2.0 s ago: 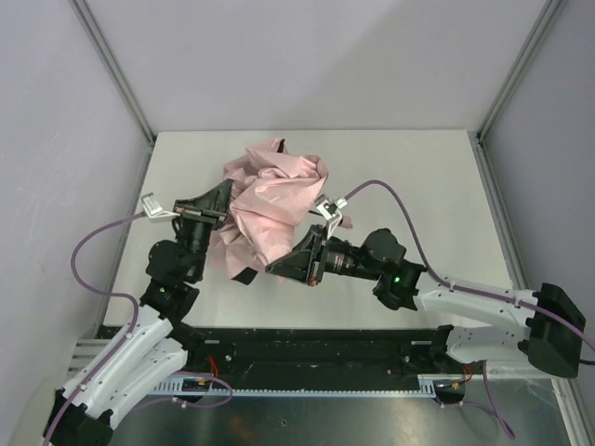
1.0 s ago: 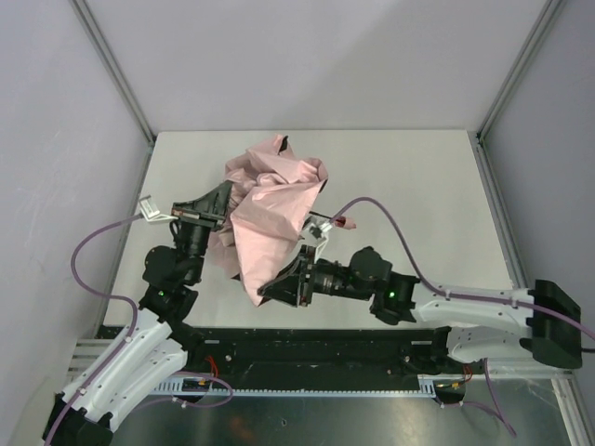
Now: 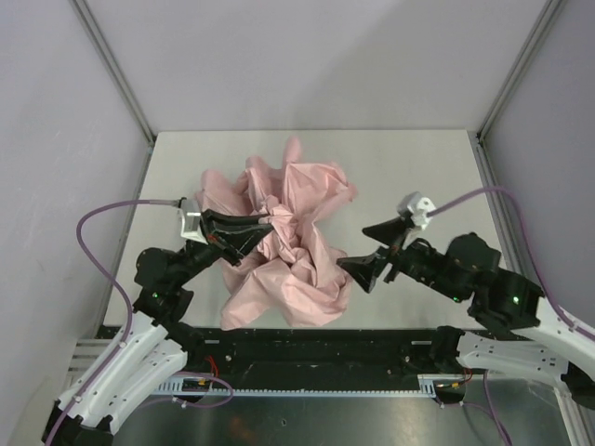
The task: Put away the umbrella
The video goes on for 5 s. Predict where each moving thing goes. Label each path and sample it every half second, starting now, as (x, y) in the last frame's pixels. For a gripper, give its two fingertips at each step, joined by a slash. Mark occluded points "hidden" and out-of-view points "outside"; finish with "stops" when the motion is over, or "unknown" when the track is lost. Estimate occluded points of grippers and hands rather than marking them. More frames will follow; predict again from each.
pink folding umbrella: (282, 239) (284, 243) (283, 244) (284, 241) (274, 227) (274, 221) (274, 217) (274, 213) (275, 213) (287, 232) (290, 238)
robot's left gripper: (270, 218)/(271, 221) (282, 230)/(283, 234) (281, 226)/(282, 229) (275, 215)/(277, 217) (255, 203)/(257, 205) (246, 195)/(248, 197) (232, 182)/(233, 182) (233, 181)/(234, 181) (236, 182)/(238, 182) (270, 224)/(271, 227) (274, 232)/(274, 237)
robot's right gripper: (336, 259)/(360, 231) (290, 253)/(309, 232) (295, 257)/(319, 228) (326, 252)/(353, 234) (322, 263)/(332, 259) (338, 230)/(338, 230) (346, 244)/(335, 238) (337, 256)/(337, 256) (326, 271)/(326, 258) (348, 239)/(370, 215) (360, 262)/(382, 233)

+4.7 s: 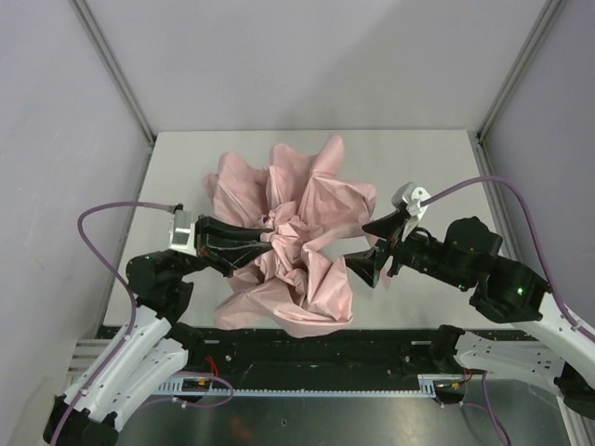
pink folding umbrella: (290, 237) (290, 238) (288, 238) (288, 235) (275, 229) (266, 229) (263, 225) (277, 226) (290, 238) stops
robot's left gripper: (273, 235)/(274, 239) (273, 226)/(274, 230) (275, 227)/(275, 231) (284, 231)/(285, 235) (265, 193)/(268, 194) (257, 193)/(260, 194) (272, 201)/(274, 202) (277, 207)/(279, 209) (286, 217)/(288, 220) (289, 224)/(290, 227) (292, 228)/(293, 231)
robot's right gripper: (341, 255)/(362, 226) (370, 270)/(388, 238) (313, 270)/(330, 236) (286, 258)/(305, 224) (322, 244)/(348, 217) (273, 254)/(274, 253) (267, 233)/(267, 233) (274, 263)/(289, 242) (341, 226)/(363, 204) (318, 269)/(332, 239) (296, 266)/(311, 232)

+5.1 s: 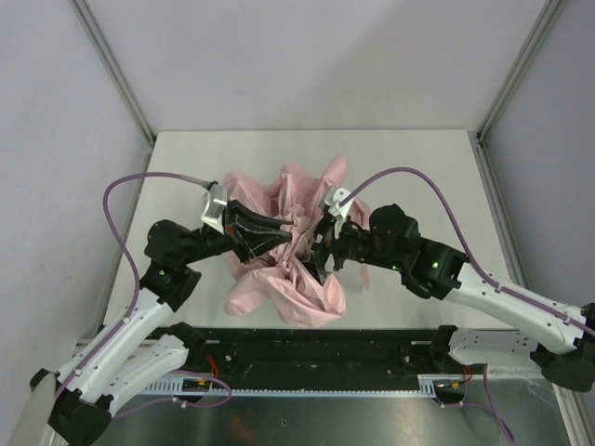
pink folding umbrella: (290, 242) (282, 241) (272, 241) (271, 243) (293, 240) (333, 221) (359, 211) (352, 216) (354, 223) (356, 231) (356, 237)
robot's left gripper: (293, 229)/(294, 232) (303, 229)/(303, 233) (310, 230)/(310, 234) (313, 227)/(313, 231) (302, 190)/(308, 222) (275, 175)/(295, 194) (320, 225)/(345, 239) (293, 213)/(293, 213) (275, 228)/(275, 229) (275, 214)/(298, 235) (317, 233)/(330, 244)
robot's right gripper: (291, 261)/(308, 229) (278, 257)/(295, 224) (275, 251)/(283, 228) (278, 249)/(282, 234) (299, 243)/(307, 232) (340, 208)/(352, 206) (355, 200)/(369, 202) (356, 210)/(368, 206) (344, 232)/(352, 226) (354, 228)/(364, 226) (353, 221)/(364, 219)

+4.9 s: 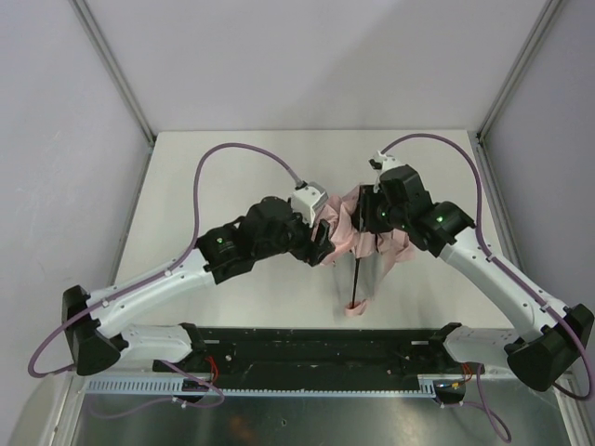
pink folding umbrella: (358, 237) (342, 242) (342, 235) (345, 232) (330, 244) (314, 263) (312, 277) (309, 278) (287, 256) (266, 231) (259, 225)
robot's left gripper: (316, 232)/(334, 246) (335, 240)/(348, 263) (305, 225)/(321, 251) (319, 240)/(335, 263) (296, 220)/(315, 241) (294, 224)/(311, 249) (320, 224)/(331, 249) (332, 241)/(333, 243) (288, 206)/(290, 209) (249, 184)/(253, 184) (236, 178)/(239, 178)
robot's right gripper: (352, 220)/(363, 219) (339, 229)/(347, 225) (342, 220)/(350, 216) (345, 220)/(353, 216) (335, 232)/(342, 225) (321, 256)/(321, 245) (318, 267)/(316, 255) (317, 271)/(316, 259) (342, 215)/(366, 197) (339, 226)/(367, 210) (317, 230)/(333, 228)

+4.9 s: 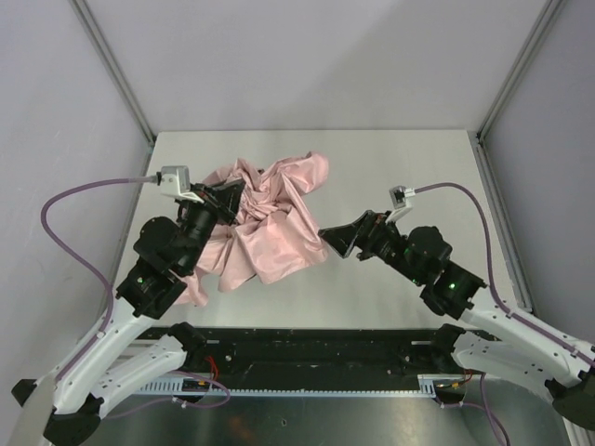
pink folding umbrella: (258, 225) (260, 223) (263, 222) (267, 225) (270, 229) (275, 238) (276, 244) (276, 250) (275, 250) (273, 244) (270, 238)
robot's left gripper: (237, 179)/(240, 179) (231, 174)/(234, 173) (241, 178)/(244, 177) (242, 179)/(244, 179) (242, 183)/(244, 184) (251, 219)/(253, 223) (262, 231)/(263, 235) (246, 215)/(249, 218) (239, 205)/(241, 207) (239, 202)/(241, 204) (240, 200)/(242, 202)
robot's right gripper: (320, 231)/(338, 229) (313, 239)/(321, 229) (289, 251)/(289, 251) (274, 280)/(271, 271) (276, 297)/(282, 270) (342, 249)/(361, 226) (344, 257)/(346, 242) (348, 259)/(348, 259) (335, 247)/(334, 234) (351, 225)/(366, 217) (309, 224)/(309, 224)

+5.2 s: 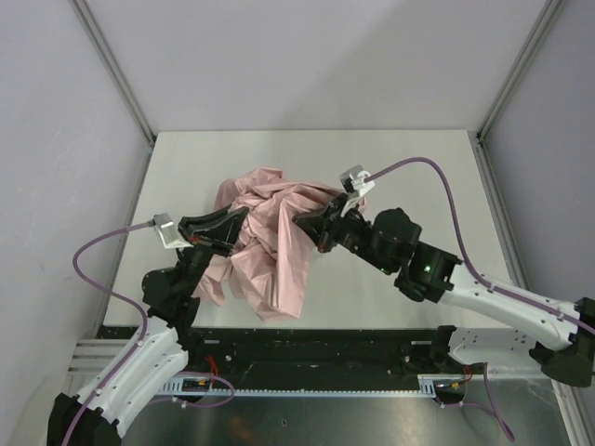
pink folding umbrella: (271, 236) (274, 236) (275, 239) (278, 246) (277, 248) (259, 236) (258, 236) (267, 247) (263, 258) (258, 265) (265, 268)
robot's left gripper: (242, 203)/(244, 204) (252, 209)/(254, 211) (258, 207)/(260, 209) (263, 215)/(264, 218) (262, 218)/(263, 221) (245, 199)/(246, 202) (247, 204)/(249, 207) (259, 216)/(260, 220) (270, 231)/(271, 234) (271, 239)/(271, 244) (281, 248)/(281, 252)
robot's right gripper: (294, 217)/(294, 217) (257, 239)/(257, 239) (288, 258)/(306, 236) (355, 214)/(380, 194) (343, 240)/(343, 238) (268, 261)/(268, 261) (257, 277)/(266, 259) (319, 256)/(341, 227) (280, 266)/(296, 232) (255, 274)/(265, 240) (257, 280)/(259, 260)

